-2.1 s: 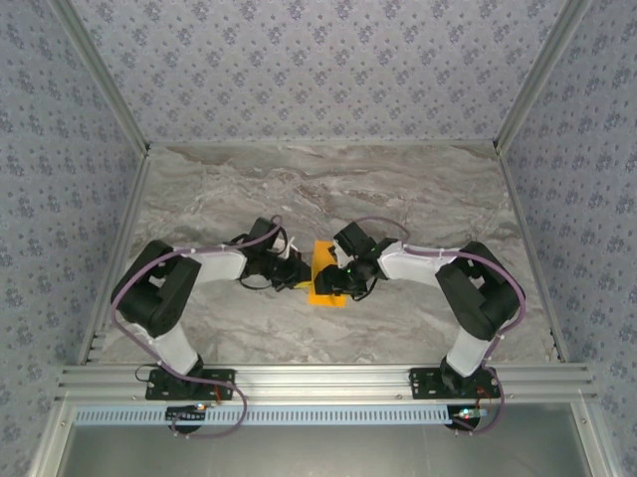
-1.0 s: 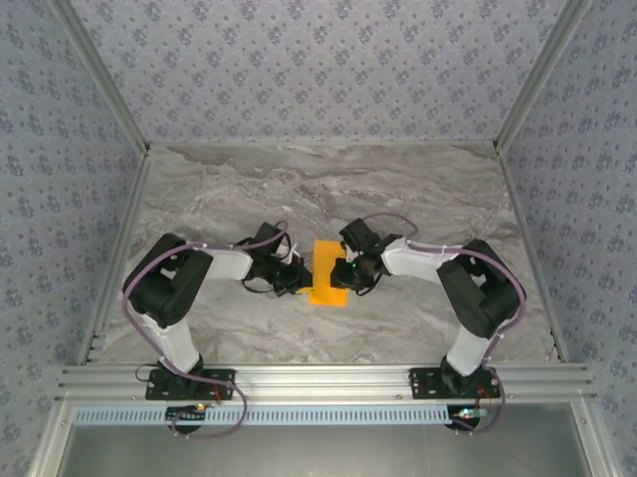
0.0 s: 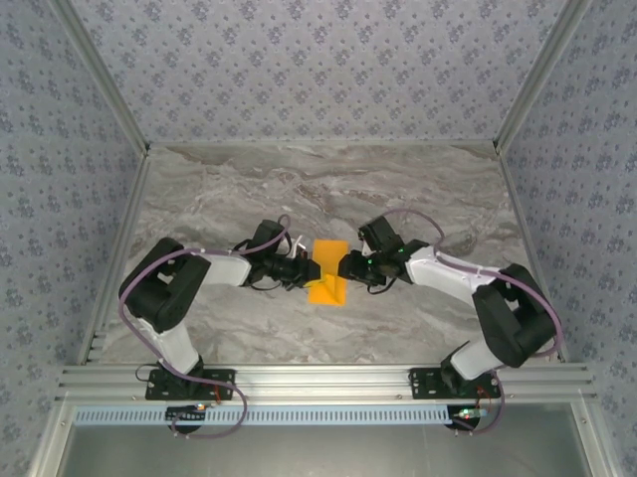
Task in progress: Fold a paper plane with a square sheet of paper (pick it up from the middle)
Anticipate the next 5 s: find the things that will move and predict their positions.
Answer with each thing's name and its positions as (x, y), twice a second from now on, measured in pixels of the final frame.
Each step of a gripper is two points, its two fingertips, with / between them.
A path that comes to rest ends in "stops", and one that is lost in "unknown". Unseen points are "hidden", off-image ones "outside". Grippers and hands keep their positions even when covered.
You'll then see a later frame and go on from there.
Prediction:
robot's right gripper: (340, 273)/(352, 277) (330, 276)/(342, 279) (336, 275)/(338, 275) (342, 273)/(343, 274) (345, 278)/(346, 278) (343, 276)/(344, 276) (343, 276)/(344, 276) (344, 276)/(344, 276) (343, 275)/(344, 275) (343, 275)/(344, 275) (341, 270)/(351, 272)

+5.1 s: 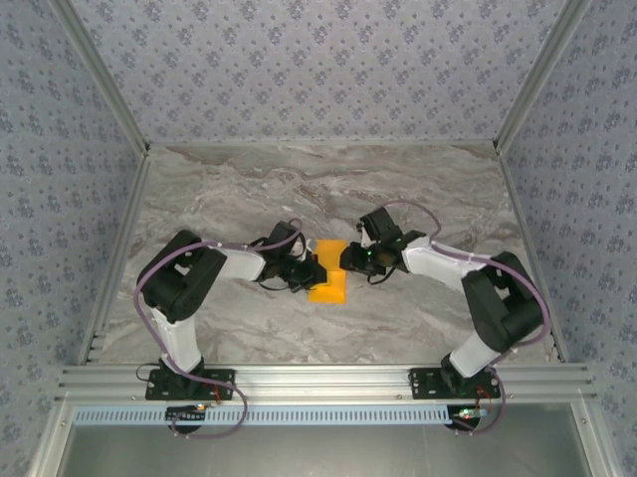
robot's left gripper: (327, 283)/(327, 283) (325, 284)/(325, 283) (325, 284)/(325, 284) (325, 284)/(325, 284) (325, 283)/(325, 283) (324, 283)/(325, 283) (325, 282)/(325, 282) (333, 284)/(333, 283) (329, 287)/(329, 287) (311, 270)/(311, 270) (323, 271)/(323, 270)
robot's right gripper: (342, 265)/(351, 267) (338, 284)/(339, 284) (334, 295)/(335, 295) (346, 302)/(346, 302) (338, 286)/(339, 286) (336, 296)/(336, 296) (340, 298)/(341, 298) stops

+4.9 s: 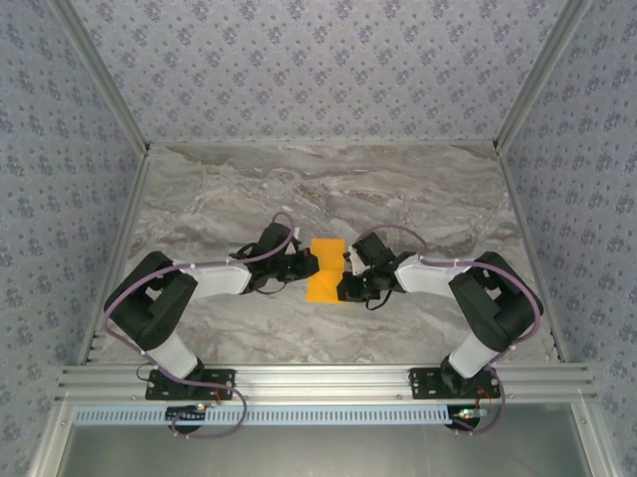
robot's left gripper: (318, 266)/(318, 266) (324, 276)/(324, 276) (294, 262)/(294, 261) (320, 265)/(321, 265) (318, 273)/(319, 273) (318, 274)/(318, 273) (317, 274)/(317, 274) (317, 273)/(317, 273) (318, 272)/(318, 272) (317, 272)/(318, 272) (309, 265)/(323, 262)
robot's right gripper: (340, 299)/(341, 299) (340, 299)/(341, 299) (340, 298)/(341, 298) (343, 299)/(344, 299) (344, 303)/(344, 303) (327, 287)/(327, 287) (336, 293)/(336, 293) (356, 309)/(357, 309) (339, 291)/(339, 291) (350, 306)/(351, 306) (353, 277)/(364, 280)

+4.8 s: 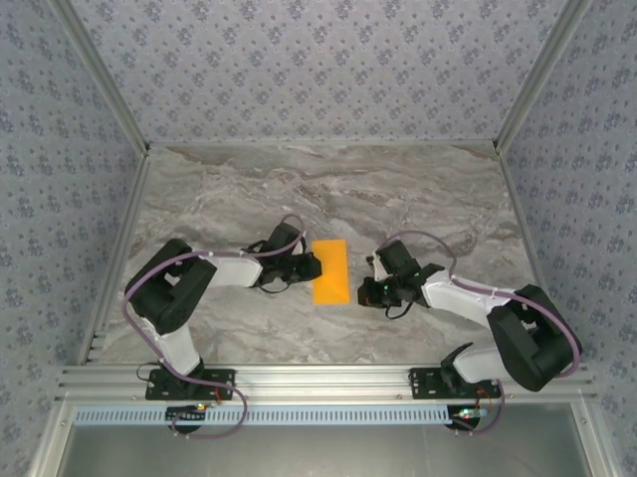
orange paper sheet: (330, 272) (329, 272) (329, 272) (329, 272) (329, 271) (329, 271) (329, 271) (311, 262) (266, 242) (246, 238) (267, 249)
robot's left gripper: (317, 271)/(320, 271) (302, 259)/(321, 252) (298, 276)/(319, 265) (309, 278)/(325, 266) (319, 277)/(329, 270) (324, 275)/(332, 270) (327, 273)/(331, 271) (319, 262)/(320, 262) (267, 230)/(268, 230) (254, 243)/(256, 243) (281, 261)/(285, 262)
robot's right gripper: (359, 300)/(360, 300) (345, 268)/(357, 272) (337, 272)/(344, 274) (341, 272)/(341, 272) (343, 267)/(343, 268) (344, 268)/(344, 269) (344, 258)/(356, 263) (366, 248)/(394, 259) (377, 248)/(408, 260) (384, 249)/(415, 265) (388, 250)/(419, 267)

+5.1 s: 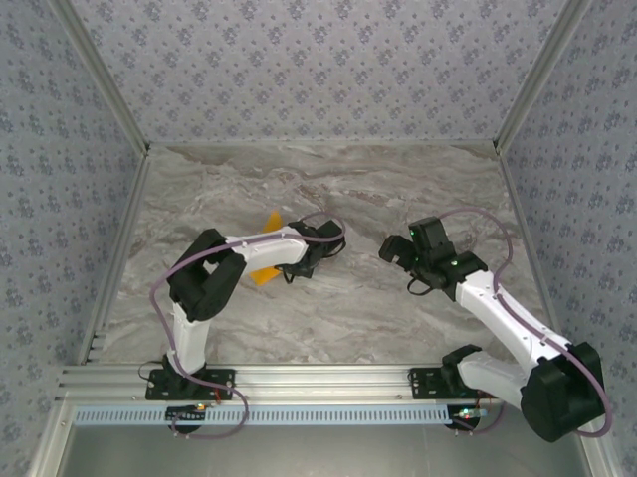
orange paper sheet: (271, 250) (286, 259) (285, 262) (285, 263) (303, 273) (323, 281) (330, 283) stops
robot's left gripper: (283, 262)/(288, 264) (300, 242)/(328, 246) (224, 251)/(255, 236) (205, 267)/(231, 245) (210, 267)/(236, 245) (243, 263)/(267, 247) (305, 273)/(316, 269) (319, 280)/(325, 278) (317, 282)/(321, 280) stops
robot's right gripper: (388, 250)/(418, 268) (383, 251)/(413, 268) (310, 251)/(329, 255) (257, 261)/(273, 262) (269, 279)/(286, 275) (311, 297)/(330, 290) (351, 287)/(371, 293) (350, 289)/(363, 294) (350, 301)/(360, 304) (346, 305)/(355, 308) (338, 302)/(346, 305)

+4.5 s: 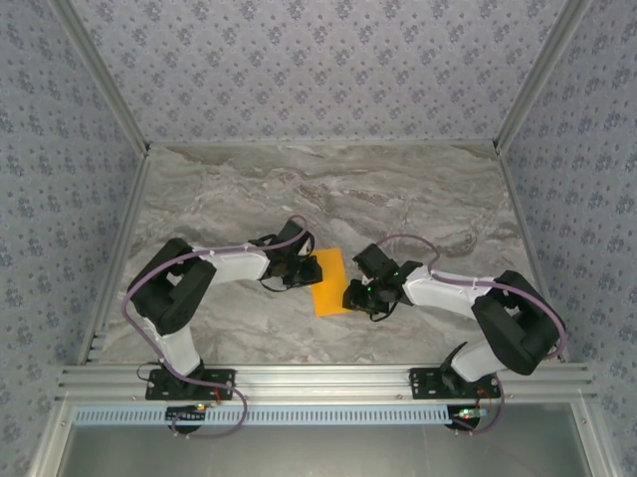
robot's left gripper: (315, 280)/(318, 279) (315, 280)/(318, 279) (315, 280)/(318, 279) (315, 280)/(318, 279) (310, 274)/(314, 273) (302, 265)/(305, 264) (307, 265)/(309, 264) stops
robot's right gripper: (346, 305)/(355, 308) (338, 302)/(346, 305) (344, 300)/(348, 302) (346, 299)/(346, 299) (334, 291)/(335, 291) (330, 291)/(331, 291) (322, 283)/(322, 284) stops

